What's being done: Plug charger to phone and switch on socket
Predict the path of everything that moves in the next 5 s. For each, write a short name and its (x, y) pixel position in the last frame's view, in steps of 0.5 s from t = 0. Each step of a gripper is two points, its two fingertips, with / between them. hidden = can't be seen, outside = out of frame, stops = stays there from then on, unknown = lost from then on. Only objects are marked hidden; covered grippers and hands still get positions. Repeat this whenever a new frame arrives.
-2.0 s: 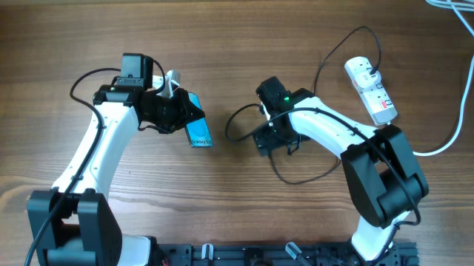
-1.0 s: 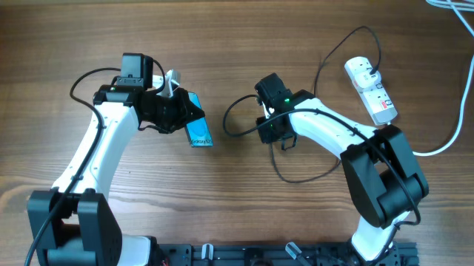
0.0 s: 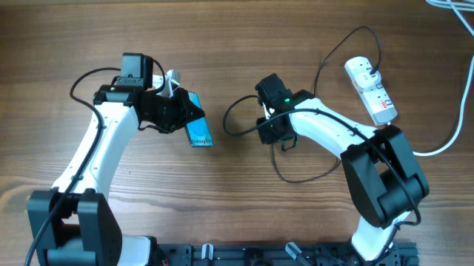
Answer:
blue Galaxy S25 phone: (196, 119) (196, 118) (199, 103) (200, 85) (198, 82) (199, 78) (201, 76) (202, 77) (201, 75) (197, 73) (190, 72)
black charging cable plug: (271, 141) (271, 141) (260, 137) (247, 131) (231, 135) (227, 128) (223, 122) (222, 121) (221, 120) (221, 117) (222, 115)
robot's left gripper: (202, 115)/(203, 115) (202, 115)/(203, 114) (211, 99)/(211, 99) (211, 74)/(211, 74) (211, 71)/(211, 71) (213, 64)/(213, 64) (213, 65)/(214, 65) (216, 67)/(217, 67) (214, 63)/(215, 63) (215, 62)/(215, 62) (203, 61)/(203, 60)
robot's right gripper: (267, 136)/(274, 134) (269, 135)/(272, 134) (263, 131)/(263, 131) (247, 137)/(248, 137) (232, 144)/(232, 144) (227, 132)/(227, 132) (227, 131)/(226, 131) (225, 129)/(225, 129) (225, 128)/(225, 128) (222, 124)/(222, 124) (226, 124)/(226, 124)

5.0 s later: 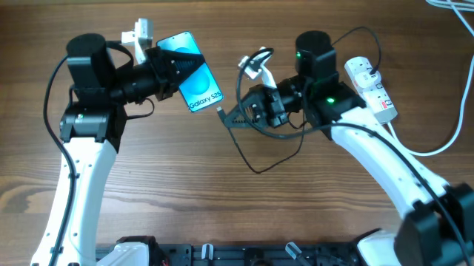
blue Galaxy S25 phone: (190, 72) (200, 69) (206, 67) (209, 66) (209, 66) (208, 66) (207, 66) (206, 65) (205, 67) (212, 74) (230, 92)
black charging cable plug: (222, 115) (226, 121) (225, 118) (228, 114) (228, 113) (228, 112) (228, 111) (227, 111) (226, 112) (229, 120) (239, 140)
robot's left gripper: (203, 61)/(203, 60) (224, 59)/(224, 59) (224, 55)/(224, 55) (223, 55)/(223, 54) (223, 54)/(223, 54) (223, 55)/(223, 54) (223, 55)/(223, 54) (221, 53)/(221, 53) (220, 57)/(220, 56) (222, 56)/(222, 55) (244, 82)/(245, 82)
robot's right gripper: (226, 124)/(226, 124) (229, 130)/(229, 130) (228, 127)/(228, 127) (232, 122)/(232, 122) (232, 122)/(232, 122) (232, 122)/(232, 122) (232, 121)/(232, 121) (230, 117)/(230, 117) (228, 116)/(228, 116) (227, 114)/(227, 114) (225, 93)/(226, 88)

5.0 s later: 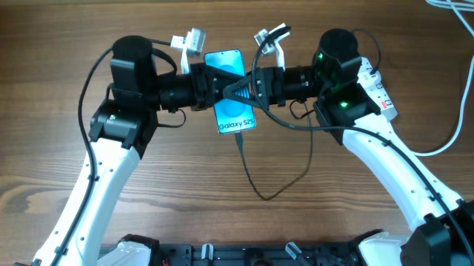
blue Galaxy S25 phone: (230, 92) (226, 104) (222, 113) (221, 116) (221, 116) (221, 116) (222, 112) (226, 95) (230, 97) (237, 99) (237, 97)
black charging cable plug: (239, 140) (233, 150) (229, 157) (229, 159) (229, 159) (229, 159) (229, 154) (233, 141) (233, 145) (238, 147) (240, 144)
robot's left gripper: (244, 82)/(245, 82) (243, 92)/(243, 92) (231, 106)/(231, 106) (234, 108)/(234, 108) (234, 108)/(234, 108) (234, 108)/(234, 108) (235, 102)/(235, 102) (239, 84)/(240, 84) (246, 89)/(247, 90) (256, 93)/(256, 94) (254, 88)/(254, 89)
robot's right gripper: (225, 93)/(226, 88) (239, 108)/(247, 109) (261, 125)/(290, 129) (279, 128)/(298, 129) (278, 127)/(302, 129) (273, 123)/(306, 126) (263, 122)/(283, 121) (254, 151)/(253, 135) (250, 133)/(244, 114) (237, 116)/(236, 110) (235, 114)/(236, 111)

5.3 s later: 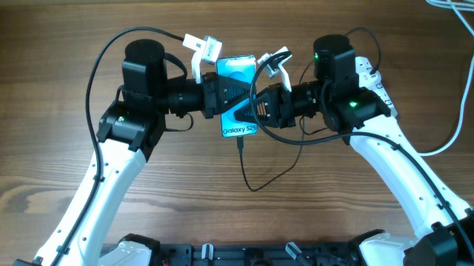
blue Galaxy S25 phone: (237, 96) (239, 92) (238, 96) (236, 90) (241, 95) (240, 108) (234, 119) (225, 123) stops
black charging cable plug: (240, 143) (244, 141) (246, 146) (241, 139) (243, 136) (243, 144) (238, 152) (230, 155) stops
robot's left gripper: (254, 89)/(254, 89) (256, 83)/(256, 84) (252, 81)/(260, 84) (232, 79)/(244, 77) (199, 90)/(221, 77) (155, 112)/(186, 92) (155, 116)/(186, 96) stops
robot's right gripper: (236, 115)/(236, 114) (238, 113)/(237, 112) (239, 118)/(238, 117) (235, 111)/(235, 110) (239, 111)/(240, 110) (241, 119)/(242, 119) (231, 132)/(232, 132) (225, 134)/(226, 134) stops

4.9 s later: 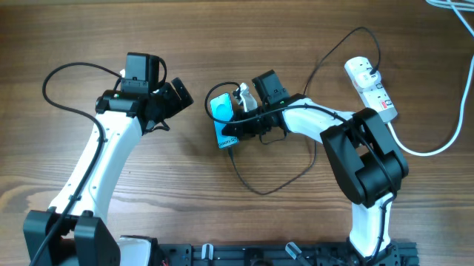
robot's right gripper: (224, 133)/(225, 133) (224, 133)/(225, 133) (224, 133)/(225, 133) (224, 133)/(225, 133) (224, 133)/(225, 133) (224, 132)/(226, 132) (221, 132)/(229, 133) (227, 131)/(238, 132) (237, 131)/(250, 132) (243, 133)/(270, 132) (264, 140)/(298, 135)

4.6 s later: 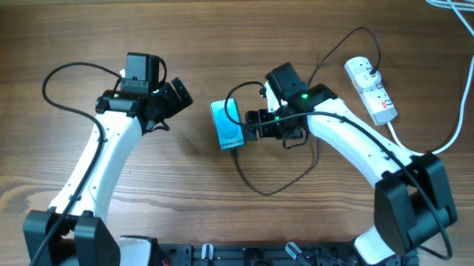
robot's right gripper: (245, 133)/(276, 132) (263, 140)/(297, 135) (288, 139)/(317, 143) (333, 124)/(363, 140) (349, 94)/(380, 115) (389, 85)/(416, 107) (407, 79)/(439, 99) (392, 84)/(421, 101) (390, 82)/(419, 97) (383, 84)/(412, 98) (381, 84)/(409, 97)

